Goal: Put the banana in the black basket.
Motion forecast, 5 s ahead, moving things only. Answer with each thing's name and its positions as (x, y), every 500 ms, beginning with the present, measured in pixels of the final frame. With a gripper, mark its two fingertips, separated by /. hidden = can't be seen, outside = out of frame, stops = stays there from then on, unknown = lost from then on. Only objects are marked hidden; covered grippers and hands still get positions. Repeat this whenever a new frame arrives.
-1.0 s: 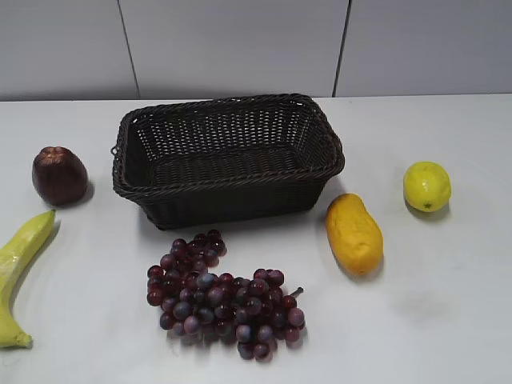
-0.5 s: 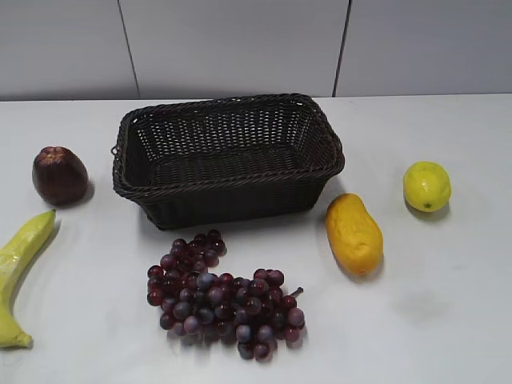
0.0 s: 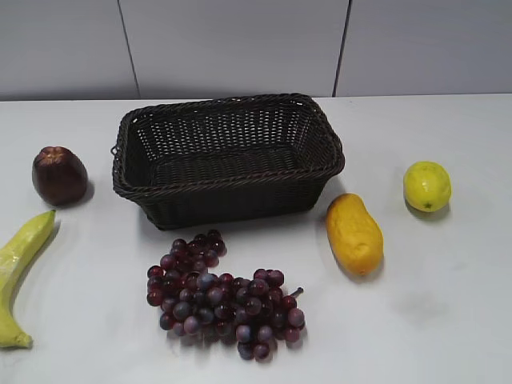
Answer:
yellow banana: (16, 275) (16, 275) (16, 275) (16, 275) (16, 275) (13, 265) (9, 252) (6, 239) (69, 176) (150, 100) (190, 106)
robot's left gripper: outside outside outside outside outside/(8, 274) outside/(19, 287) outside/(20, 292) outside/(9, 277) outside/(13, 117) (138, 49)/(168, 48) (180, 103)/(208, 104)

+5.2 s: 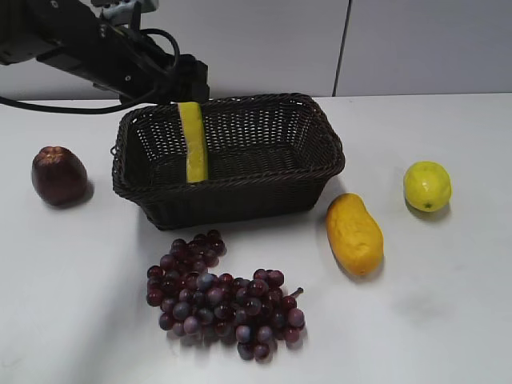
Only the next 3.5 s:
robot's left gripper: (173, 99)/(214, 101) (162, 87)/(206, 91) (63, 58)/(111, 73) outside outside stops

